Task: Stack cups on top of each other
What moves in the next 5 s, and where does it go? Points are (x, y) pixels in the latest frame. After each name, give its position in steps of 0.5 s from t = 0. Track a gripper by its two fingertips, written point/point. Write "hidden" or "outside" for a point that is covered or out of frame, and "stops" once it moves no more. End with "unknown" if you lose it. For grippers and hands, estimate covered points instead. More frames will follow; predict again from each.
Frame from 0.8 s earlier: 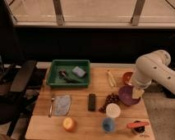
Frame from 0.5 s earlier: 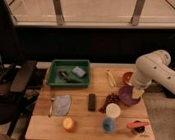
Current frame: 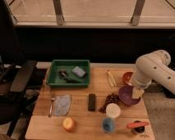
robot's right gripper: (135, 99)/(130, 83) (135, 99)/(130, 83) (135, 99)/(130, 83) (135, 101)/(130, 84) (141, 117)/(131, 98) (144, 127)/(131, 108) (141, 128)/(127, 110) (133, 136)/(116, 122) outside/(114, 126) outside/(111, 128) outside/(110, 127)

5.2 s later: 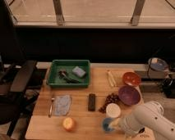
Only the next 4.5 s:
blue cup: (109, 125) (110, 126) (113, 125) (118, 124) (130, 120) (134, 110) (127, 108) (123, 111) (119, 113) (116, 112)
white cup: (113, 111) (113, 111) (114, 111) (114, 111) (115, 111) (115, 111) (115, 112) (116, 113) stops
robot's right gripper: outside/(109, 127) (119, 138)/(109, 129) (114, 133)/(113, 132) (120, 131)/(119, 129) (137, 130)/(135, 128) (141, 116)/(139, 115) (132, 116)/(131, 115) (129, 122)/(120, 113) (131, 125)/(112, 106) (130, 122)/(113, 104)

